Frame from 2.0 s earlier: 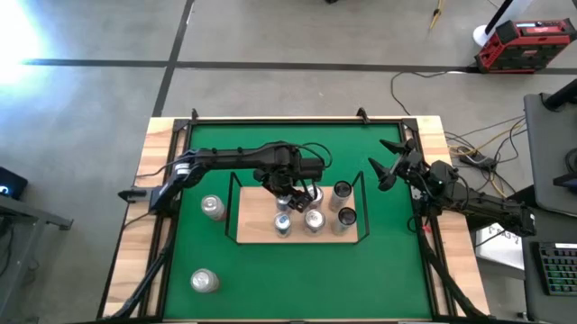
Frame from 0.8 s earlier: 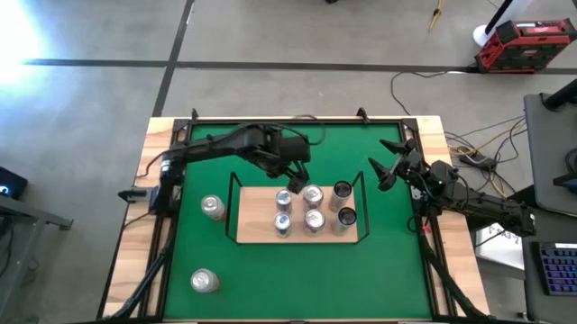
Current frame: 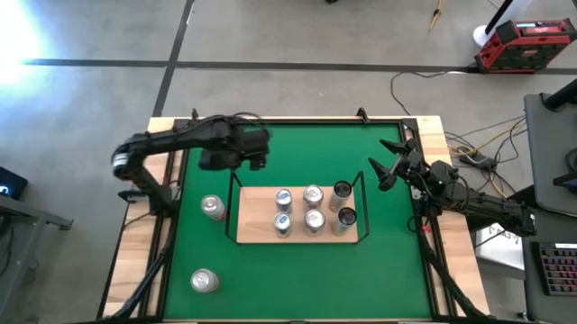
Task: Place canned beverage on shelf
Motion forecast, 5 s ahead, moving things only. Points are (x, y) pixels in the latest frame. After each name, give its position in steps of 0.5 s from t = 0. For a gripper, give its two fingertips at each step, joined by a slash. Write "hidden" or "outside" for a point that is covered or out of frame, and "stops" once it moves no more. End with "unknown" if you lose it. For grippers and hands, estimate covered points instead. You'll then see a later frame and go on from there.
silver can with red markings: (214, 208) (214, 208) (214, 208) (214, 208) (214, 208) (214, 208) (213, 209) (206, 209) (204, 184) (215, 151) (233, 150)
robot's left gripper: (227, 168)/(250, 167) (198, 201)/(219, 194) (198, 212)/(219, 206) (201, 208)/(221, 203) (201, 208)/(222, 202) (200, 207)/(221, 202) (205, 209)/(223, 204) (199, 211)/(215, 206) (196, 186)/(213, 183) (204, 154)/(222, 154) (228, 139)/(244, 140)

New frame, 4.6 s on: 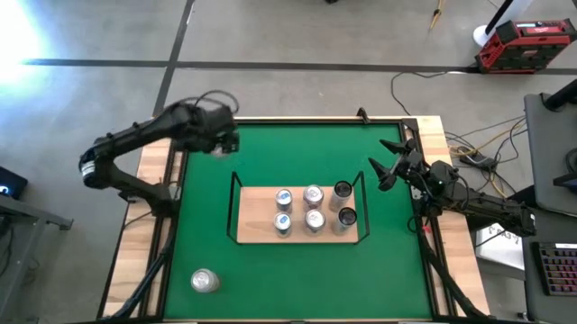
silver can with red markings: (217, 145) (236, 152) (252, 161) (253, 178) (254, 195) (255, 197) stops
robot's left gripper: (208, 149)/(225, 148) (233, 139)/(250, 141) (244, 156)/(260, 159) (246, 176)/(264, 179) (245, 192)/(263, 194) (246, 197)/(265, 198) (245, 199)/(264, 199) (248, 197)/(266, 198) (248, 193)/(264, 200) stops

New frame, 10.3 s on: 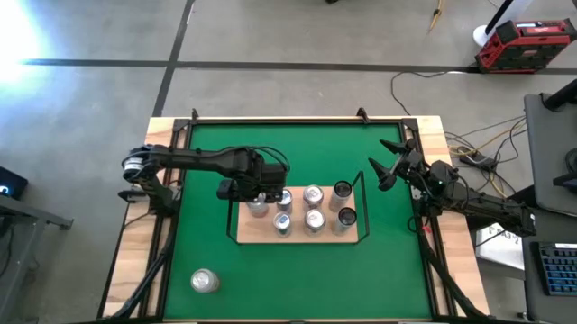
robot's left gripper: (246, 201)/(266, 201) (246, 196)/(271, 198) (241, 164)/(266, 169) (220, 158)/(245, 157) (191, 203)/(216, 196) (184, 240)/(209, 230) (191, 262)/(215, 249) (185, 281)/(209, 262) (192, 296)/(215, 274) (190, 290)/(212, 269) (187, 292)/(209, 272)

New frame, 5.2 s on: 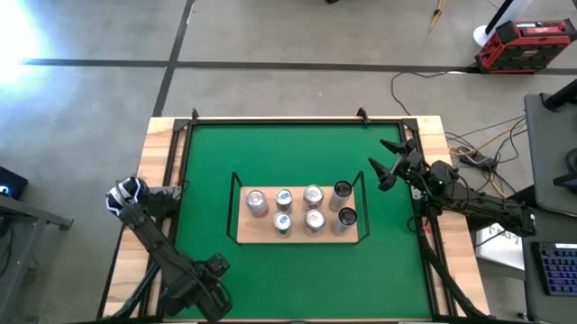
robot's left gripper: (186, 294)/(209, 274) (193, 297)/(215, 277) (192, 295)/(214, 276) (195, 292)/(212, 277) (202, 284)/(220, 276) (219, 274)/(237, 276) (234, 268)/(250, 276) (238, 268)/(255, 280) (236, 267)/(256, 282) (231, 268)/(256, 273) (233, 272)/(258, 268)

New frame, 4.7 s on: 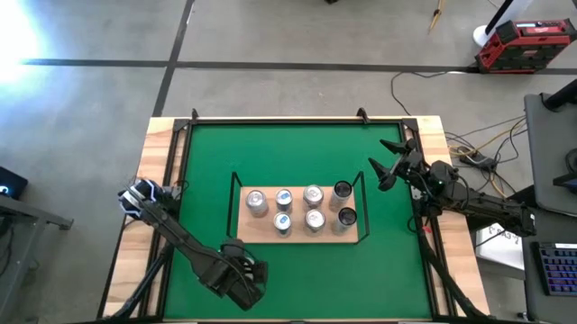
robot's left gripper: (232, 270)/(257, 270) (232, 274)/(257, 270) (235, 271)/(258, 267) (238, 273)/(256, 270) (241, 268)/(259, 266) (244, 252)/(263, 252) (243, 238)/(262, 237) (243, 234)/(261, 229) (243, 232)/(261, 225) stops

